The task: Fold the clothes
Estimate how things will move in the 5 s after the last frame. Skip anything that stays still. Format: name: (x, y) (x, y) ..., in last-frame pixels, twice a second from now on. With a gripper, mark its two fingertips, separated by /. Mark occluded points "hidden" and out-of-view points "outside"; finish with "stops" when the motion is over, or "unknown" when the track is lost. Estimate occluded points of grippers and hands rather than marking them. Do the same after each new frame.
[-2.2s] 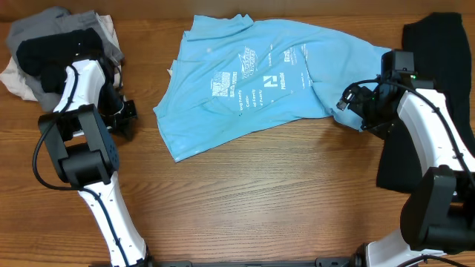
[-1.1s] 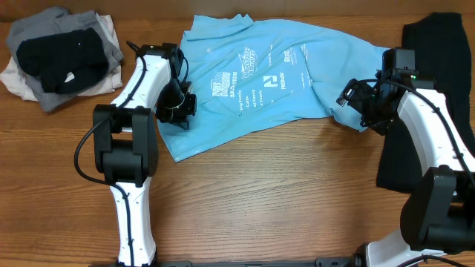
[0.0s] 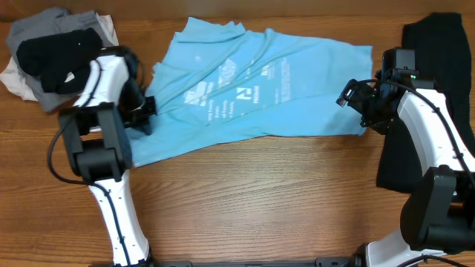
light blue printed t-shirt: (242, 92) (231, 97) (223, 100) (223, 100) (223, 100) (223, 100) (223, 100) (235, 102) (240, 102) stops
robot's left gripper: (150, 134)/(150, 133) (130, 148)/(130, 148) (112, 134)/(117, 132) (108, 129)/(142, 114) (108, 129)/(142, 114) (108, 127)/(142, 112) (108, 126)/(142, 112) (108, 126)/(142, 111) (141, 98)/(168, 90) (200, 80)/(200, 80) (196, 99)/(196, 99)
robot's right gripper: (338, 102)/(366, 122) (338, 101)/(366, 120) (347, 95)/(359, 103) (339, 88)/(354, 98) (341, 89)/(342, 89) (340, 91)/(340, 91) (344, 93)/(344, 93) (362, 98)/(362, 98) (394, 80)/(408, 90) (370, 90)/(370, 90) (344, 119)/(344, 119)

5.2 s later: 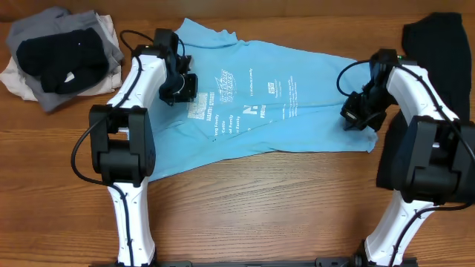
robot's left gripper: (191, 99)/(191, 99) (184, 99)/(184, 99) (169, 104)/(169, 104) (165, 110)/(165, 110) (164, 68)/(164, 68) (195, 63)/(195, 63) (192, 82)/(200, 81) (186, 86)/(206, 84) (182, 86)/(210, 84) (182, 81)/(211, 78) (192, 72)/(192, 72)
robot's right gripper: (346, 130)/(346, 130) (358, 145)/(358, 145) (363, 149)/(363, 149) (365, 155)/(365, 155) (381, 118)/(381, 118) (360, 61)/(360, 61) (348, 77)/(348, 77) (350, 77)/(350, 77) (364, 73)/(364, 73) (382, 77)/(383, 77) (397, 48)/(400, 51)

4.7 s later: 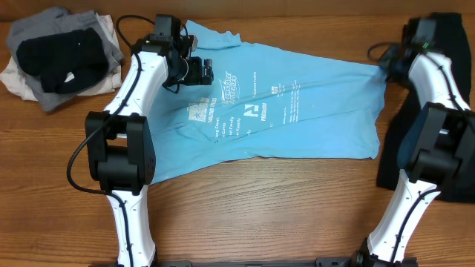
light blue printed t-shirt: (246, 104) (246, 104) (246, 104) (242, 103) (235, 101) (231, 100) stops
robot's left gripper: (183, 80)/(211, 77) (188, 70)/(188, 70) (176, 79)/(176, 79) (173, 77)/(173, 77) (160, 70)/(166, 69) (144, 70)/(171, 66) (122, 47)/(159, 39) (112, 29)/(155, 20) (104, 111)/(149, 102) (109, 141)/(143, 130) (124, 152)/(144, 143)
robot's right gripper: (391, 62)/(397, 67) (384, 64)/(384, 64) (360, 89)/(360, 89) (353, 90)/(353, 90) (355, 103)/(355, 103) (355, 105)/(355, 105) (357, 102)/(361, 104) (369, 89)/(394, 101) (363, 91)/(403, 110) (352, 108)/(389, 125) (347, 106)/(382, 123)

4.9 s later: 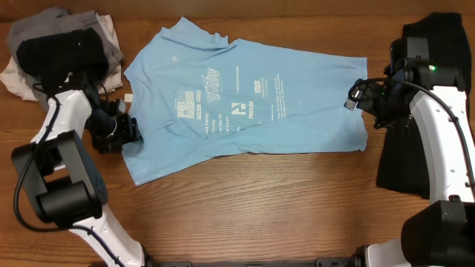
robot's left gripper: (123, 150)/(143, 143) (122, 151)/(142, 144) (127, 148)/(132, 146) (129, 151)/(131, 150) (128, 151)/(131, 149) (128, 151)/(131, 149) (128, 151)/(131, 149) (129, 150)/(130, 150) (127, 147)/(127, 147) (122, 139)/(125, 138) (119, 140)/(128, 136)
robot's right gripper: (347, 106)/(382, 123) (347, 104)/(382, 121) (347, 102)/(382, 120) (353, 88)/(388, 105) (342, 99)/(370, 107) (338, 103)/(363, 110) (340, 98)/(361, 103) (343, 102)/(355, 105) (350, 105)/(354, 106) stops

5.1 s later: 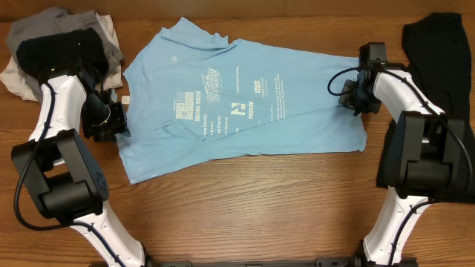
robot's left gripper: (117, 141)/(129, 136) (117, 144)/(129, 139) (118, 143)/(128, 139) (121, 148)/(131, 143) (123, 148)/(130, 144) (125, 149)/(126, 148) (121, 146)/(125, 144) (123, 145)/(123, 145) (115, 133)/(115, 133) (106, 116)/(106, 116) (120, 88)/(120, 88)
robot's right gripper: (350, 105)/(355, 107) (349, 105)/(356, 107) (349, 105)/(356, 107) (349, 105)/(355, 107) (349, 105)/(355, 107) (349, 105)/(355, 107) (349, 106)/(355, 107) (352, 107)/(352, 107) (356, 105)/(356, 105) (367, 103)/(367, 103) (377, 94)/(377, 94)

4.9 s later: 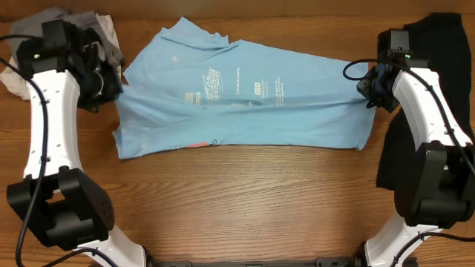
robot's left gripper: (118, 94)/(118, 93) (121, 75)/(122, 75) (127, 82)/(131, 81) (124, 94)/(140, 88) (151, 120)/(151, 120) (159, 145)/(159, 145) (154, 143)/(154, 143) (145, 145)/(145, 145) (126, 154)/(126, 154) (107, 167)/(107, 167) (122, 137)/(122, 137)
robot's right gripper: (375, 97)/(375, 97) (379, 90)/(379, 90) (373, 82)/(383, 90) (366, 89)/(386, 103) (353, 117)/(354, 118) (348, 132)/(349, 133) (352, 135)/(352, 135) (356, 142)/(356, 142) (364, 146)/(365, 146) (382, 155)/(382, 155) (368, 135)/(368, 135)

